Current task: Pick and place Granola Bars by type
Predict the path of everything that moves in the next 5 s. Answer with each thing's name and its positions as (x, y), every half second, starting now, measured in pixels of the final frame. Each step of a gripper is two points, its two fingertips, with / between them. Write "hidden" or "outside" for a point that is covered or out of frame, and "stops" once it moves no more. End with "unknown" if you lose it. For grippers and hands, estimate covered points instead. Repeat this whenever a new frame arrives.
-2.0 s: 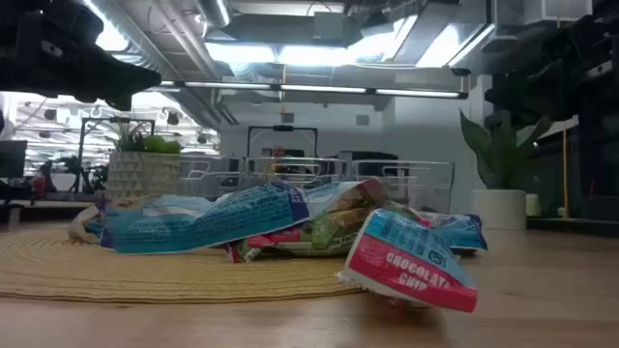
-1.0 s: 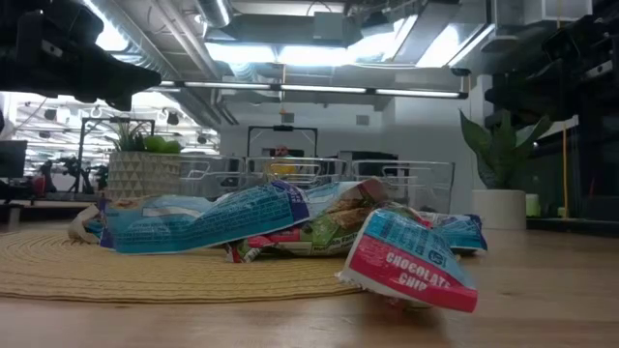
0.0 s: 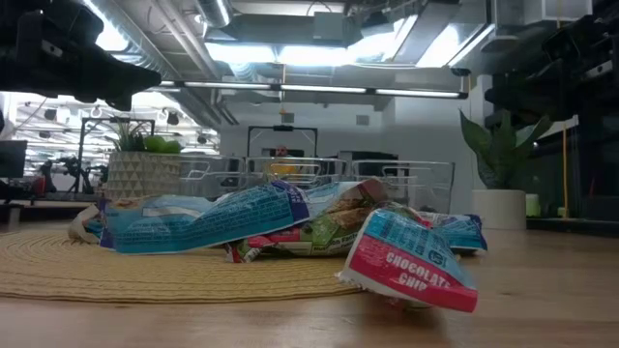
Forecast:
robot's left gripper: (162, 81)/(162, 81) (162, 81)/(162, 81) (162, 81)/(162, 81) (162, 81)/(162, 81) (163, 81)/(163, 81) (166, 67)/(166, 67) (171, 73)/(171, 73) (177, 16)/(177, 16) outside (211, 32)/(208, 8) (190, 127)/(188, 100)
robot's right gripper: (489, 91)/(488, 92) (489, 91)/(488, 92) (489, 92)/(488, 92) (489, 92)/(488, 92) (487, 82)/(486, 82) (487, 48)/(486, 50) (493, 25)/(492, 26) (491, 32)/(490, 33) stops

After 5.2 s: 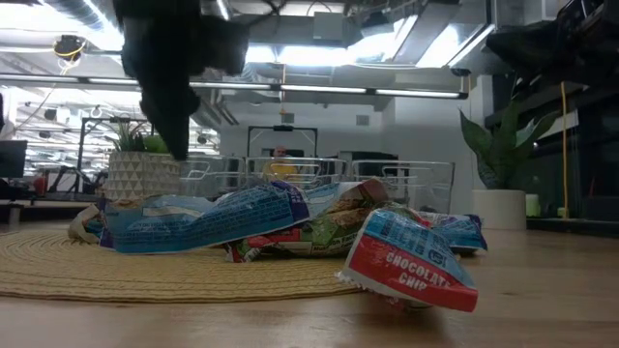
blue and white granola bar: (155, 219) (155, 219) (155, 219) (148, 211) (154, 153) (218, 50) (223, 31) (228, 35) (232, 75) (232, 115) (227, 155)
robot's left gripper: (183, 163)/(181, 147) (178, 210)/(175, 205) (178, 229)/(178, 230) (169, 230)/(168, 230) (183, 154)/(183, 151) (244, 37)/(245, 33) (236, 8)/(237, 5) (245, 36)/(246, 35) (243, 86)/(244, 85) (239, 118)/(240, 117) (235, 156)/(236, 156)

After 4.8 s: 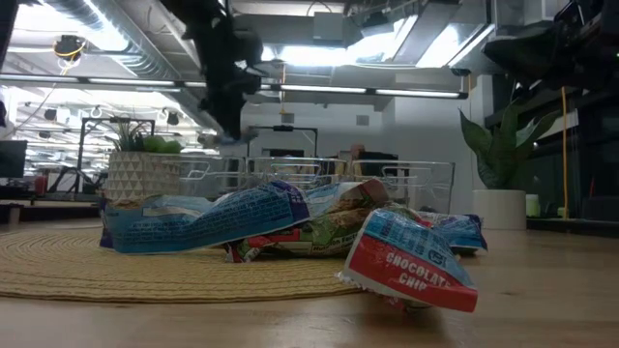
blue and white granola bar: (228, 138) (224, 180) (222, 193) hidden hidden hidden hidden hidden hidden hidden hidden
robot's left gripper: (236, 140)/(237, 140) (232, 179)/(233, 179) (230, 193)/(231, 194) (225, 192)/(229, 193) (232, 170)/(237, 170) (256, 119)/(260, 116) (298, 29)/(297, 19) (314, 6)/outside (317, 109)/(322, 96) (294, 162)/(298, 159) (263, 205)/(259, 209)

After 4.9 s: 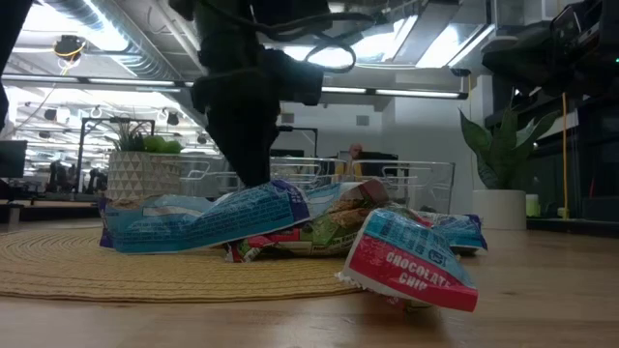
pale blue granola bar: hidden hidden hidden (305, 187) (347, 103) (339, 61) (316, 34) (261, 56) (236, 100) hidden hidden
robot's left gripper: (265, 199)/(261, 202) (265, 219)/(264, 224) (265, 221)/(266, 224) (276, 205)/(276, 205) (326, 117)/(326, 117) (364, 33)/(365, 32) (305, 40)/(305, 40) (243, 57)/(244, 57) (219, 102)/(220, 102) (217, 141)/(217, 141) (205, 176)/(206, 177)

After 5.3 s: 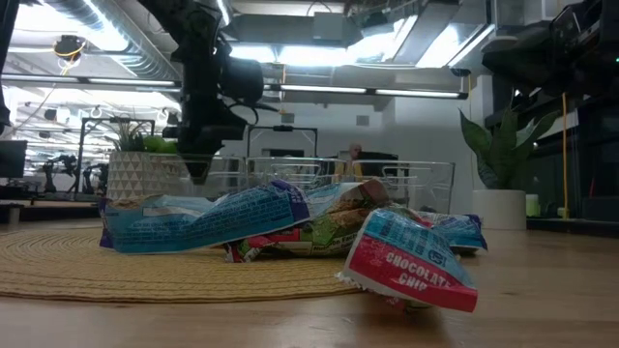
robot's left gripper: (199, 183)/(201, 184) (222, 166)/(228, 166) (252, 98)/(258, 93) (255, 54)/(260, 44) (276, 63)/(282, 48) (280, 158)/(297, 147) (280, 207)/(313, 200) (279, 232)/(314, 229) (287, 232)/(305, 230) (315, 161)/(323, 159) (323, 49)/(329, 44)
robot's right gripper: (486, 55)/(485, 56) (486, 55)/(485, 56) (486, 55)/(485, 56) (486, 55)/(485, 56) (486, 54)/(485, 56) (486, 55)/(485, 56) (485, 59)/(484, 60) (484, 76)/(483, 77) stops

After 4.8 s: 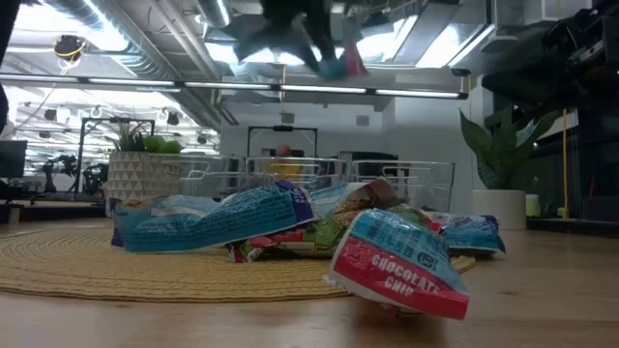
blue and red granola bar: (341, 64) (335, 27) (318, 54) (301, 82) (289, 113) (293, 159) (295, 181) hidden hidden hidden hidden
robot's left gripper: (328, 77)/(335, 73) (323, 41)/(329, 36) (321, 48)/(325, 44) (306, 54)/(308, 50) (300, 114)/(302, 112) (300, 169)/(302, 168) (303, 177)/(305, 176) (302, 172)/(308, 169) (303, 102)/(309, 96) outside outside

